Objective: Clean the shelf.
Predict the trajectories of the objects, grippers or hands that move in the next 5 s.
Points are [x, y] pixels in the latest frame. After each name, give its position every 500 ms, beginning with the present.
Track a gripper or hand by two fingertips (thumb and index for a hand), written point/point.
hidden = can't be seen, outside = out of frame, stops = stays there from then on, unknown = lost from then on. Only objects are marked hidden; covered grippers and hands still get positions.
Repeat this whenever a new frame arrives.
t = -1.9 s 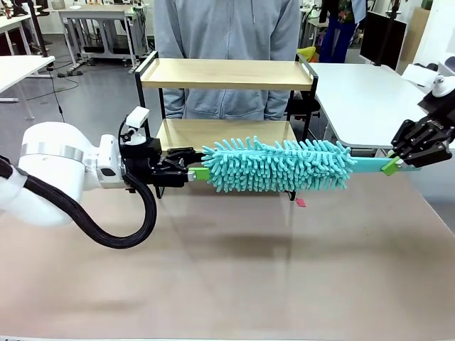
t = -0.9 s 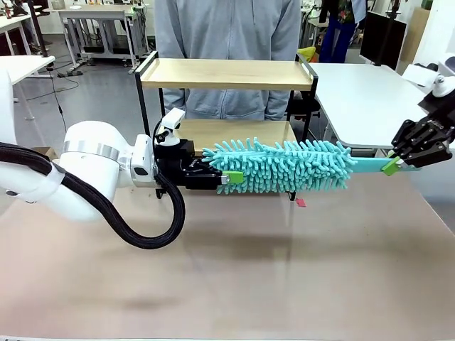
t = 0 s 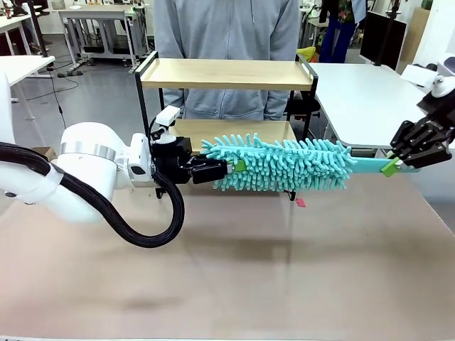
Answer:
turquoise microfiber duster: [301, 164] [301, 166] [304, 168] [306, 169] [299, 154] [202, 68] [97, 20] [35, 36] [48, 62] [50, 77] [52, 90]
robot's left gripper: [247, 166]/[248, 163] [246, 168]/[247, 165] [246, 168]/[247, 165] [246, 169]/[247, 166] [240, 156]/[241, 154] [175, 57]/[176, 56] [64, 19]/[62, 19] outside [26, 67]/[20, 67] [34, 86]/[28, 86] [37, 94]/[30, 94]
robot's right gripper: [379, 171]/[382, 174] [377, 162]/[392, 179] [395, 117]/[410, 134] outside outside stops

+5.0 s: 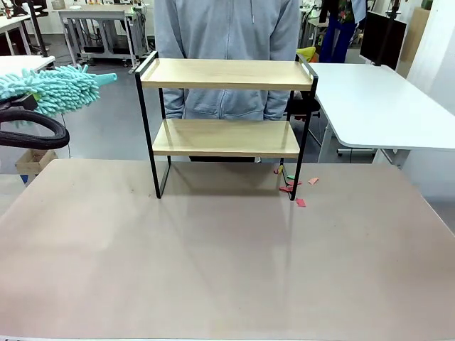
person's hand: outside outside [144, 148]/[142, 155] [116, 106]/[121, 117] [94, 72]/[104, 87] [95, 71]/[105, 86] [95, 70]/[105, 86] [99, 70]/[108, 85] [95, 74]/[103, 89] [89, 80]/[96, 94] outside
robot's left gripper: [37, 94]/[30, 94] [39, 94]/[33, 94] [39, 95]/[33, 94] [39, 93]/[33, 93] [49, 95]/[20, 95] [44, 78]/[12, 80] outside outside outside stops

